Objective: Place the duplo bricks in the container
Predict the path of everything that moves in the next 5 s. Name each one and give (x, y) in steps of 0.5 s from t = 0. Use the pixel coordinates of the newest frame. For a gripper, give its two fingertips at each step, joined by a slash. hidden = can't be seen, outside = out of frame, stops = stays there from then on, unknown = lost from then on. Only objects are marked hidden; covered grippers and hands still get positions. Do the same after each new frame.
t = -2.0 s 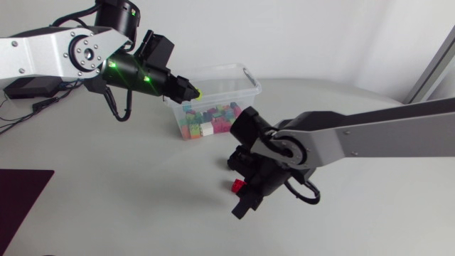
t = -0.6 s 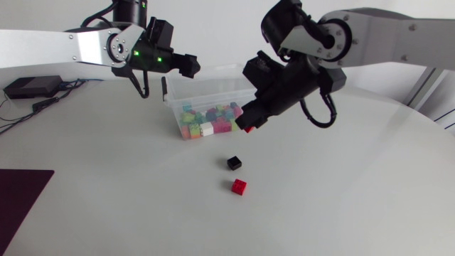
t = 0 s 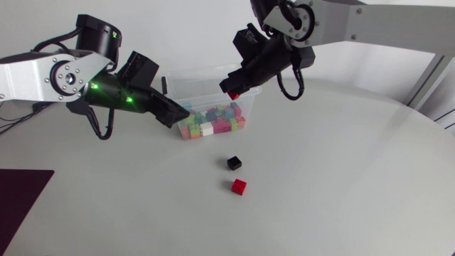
red duplo brick: (234, 94) (224, 82) (222, 96) (221, 110) (220, 121) (220, 121) (220, 121) (220, 121) hidden hidden hidden
black duplo brick: (235, 163) (235, 163) (235, 163) (235, 163) (235, 163) (235, 163) (235, 163) (253, 151) (276, 137) hidden hidden
robot's left gripper: (170, 104)/(190, 119) (167, 121)/(186, 138) (166, 122)/(185, 139) (163, 123)/(182, 141) (162, 123)/(181, 141) (164, 141)/(181, 161) (171, 149)/(187, 170) (180, 170)/(195, 193) (207, 182)/(228, 204) (218, 179)/(243, 196) (225, 181)/(246, 194)
robot's right gripper: (230, 95)/(236, 92) (221, 82)/(227, 80) (213, 71)/(219, 69) (205, 79)/(225, 72) (229, 120)/(253, 109) (220, 171)/(241, 156) (227, 171)/(240, 162) (245, 162)/(252, 158) (274, 144)/(283, 141) (301, 128)/(310, 126) (317, 121)/(326, 120)

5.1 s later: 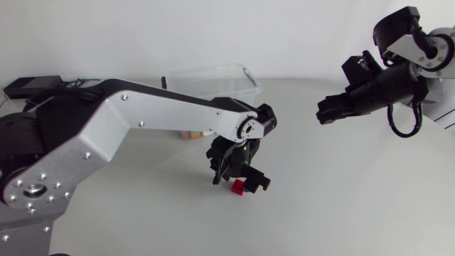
red duplo brick: (239, 187) (222, 166) (204, 145) (190, 125) (180, 105) (172, 89) hidden hidden (212, 116) stops
robot's left gripper: (226, 182)/(245, 194) (228, 188)/(237, 193) (201, 160)/(211, 164) (182, 121)/(192, 124) (174, 103)/(185, 105) (170, 85)/(180, 86) (182, 75)/(192, 77) (191, 70)/(200, 71) (181, 64)/(207, 70) (139, 42)/(173, 53) (95, 51)/(135, 61)
robot's right gripper: (317, 121)/(326, 120) (310, 106)/(320, 105) (265, 89)/(275, 87) (234, 76)/(243, 74) (221, 76)/(230, 74) (212, 80)/(234, 74) (232, 72)/(260, 65) (255, 86)/(285, 77) (285, 82)/(319, 72) (319, 81)/(361, 68) (351, 84)/(401, 70)

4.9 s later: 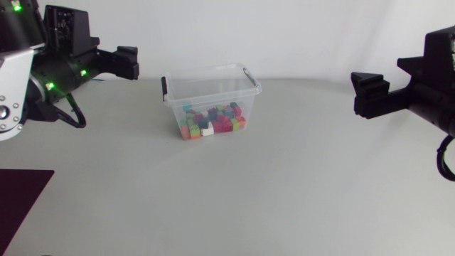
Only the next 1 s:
robot's left gripper: (102, 44)/(142, 55) (71, 74)/(115, 86) (48, 102)/(96, 113)
robot's right gripper: (346, 81)/(394, 66) (372, 101)/(426, 88) (384, 125)/(440, 112)

